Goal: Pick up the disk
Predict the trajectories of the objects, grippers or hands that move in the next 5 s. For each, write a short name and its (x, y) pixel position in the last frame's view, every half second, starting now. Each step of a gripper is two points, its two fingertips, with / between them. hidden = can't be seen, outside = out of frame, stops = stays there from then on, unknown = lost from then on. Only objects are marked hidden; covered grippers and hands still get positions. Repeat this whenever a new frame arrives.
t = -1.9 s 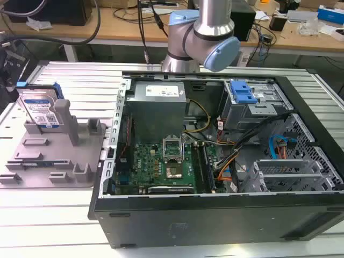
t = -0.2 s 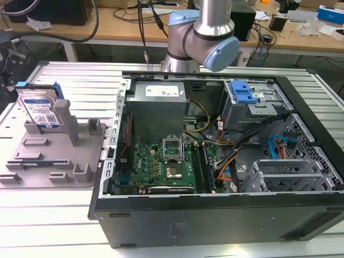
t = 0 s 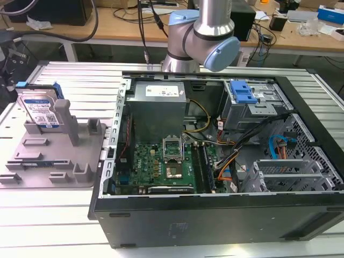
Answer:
robot gripper: (15, 101)/(5, 101) (14, 101)/(3, 102) (14, 101)/(2, 103) (14, 100)/(1, 104) (15, 100)/(1, 105) (16, 99)/(0, 106) (17, 98)/(0, 108) (18, 97)/(0, 109) (19, 96)/(1, 109) (19, 95)/(1, 110) (19, 95)/(3, 111)

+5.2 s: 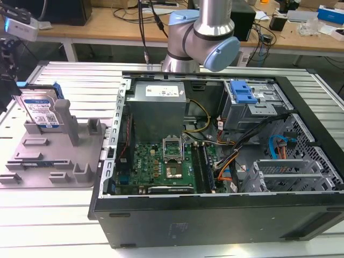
robot gripper: (19, 95)/(4, 111) (18, 95)/(5, 111) (18, 95)/(6, 111) (19, 94)/(7, 110) (20, 91)/(8, 106) (20, 88)/(9, 102) (19, 86)/(9, 98) (19, 84)/(10, 94) (18, 82)/(10, 90) stops

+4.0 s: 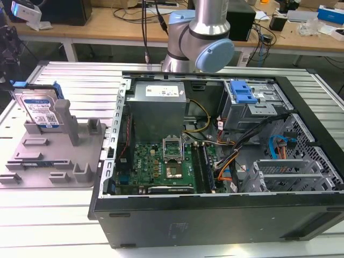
robot gripper: (18, 82)/(10, 90) (19, 82)/(11, 90) (19, 82)/(11, 90) (20, 82)/(12, 91) (21, 83)/(13, 91) (22, 84)/(15, 93) (24, 85)/(17, 94) (25, 86)/(18, 96) (27, 88)/(19, 97) stops

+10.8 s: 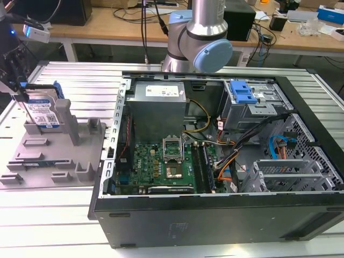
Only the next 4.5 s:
hard disk in blue caddy: (43, 109) (43, 109) (42, 107) (41, 105) (35, 95) (31, 87) (26, 76) (20, 63) (14, 51) (10, 41)
robot gripper: (27, 94)/(25, 101) (27, 94)/(24, 101) (26, 92)/(23, 99) (25, 90)/(21, 97) (17, 78)/(14, 85) (12, 69)/(9, 76) (6, 60)/(3, 67) outside outside outside

